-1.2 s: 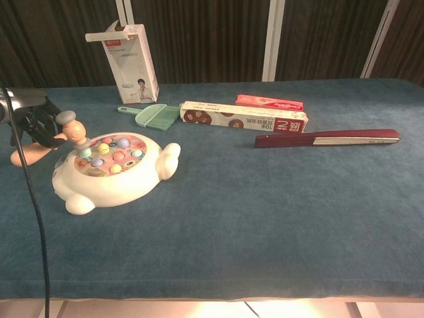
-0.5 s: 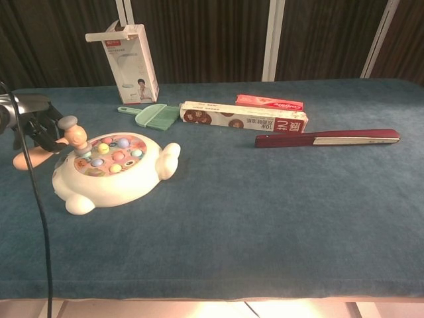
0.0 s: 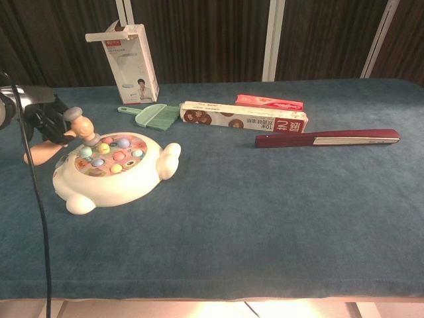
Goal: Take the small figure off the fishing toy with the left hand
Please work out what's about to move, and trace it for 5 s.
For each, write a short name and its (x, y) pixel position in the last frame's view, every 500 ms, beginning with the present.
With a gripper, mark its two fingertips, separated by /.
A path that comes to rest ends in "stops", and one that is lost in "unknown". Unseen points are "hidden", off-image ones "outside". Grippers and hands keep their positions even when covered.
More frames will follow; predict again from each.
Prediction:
peach and gray toy hammer: (66, 136) (77, 132) (83, 139) (66, 130) (14, 150) (3, 180) (3, 189) (3, 191) stops
black robot gripper: (72, 139)/(66, 132) (83, 135)/(77, 127) (88, 142)/(82, 134) (72, 133)/(66, 126) outside outside outside outside outside outside outside

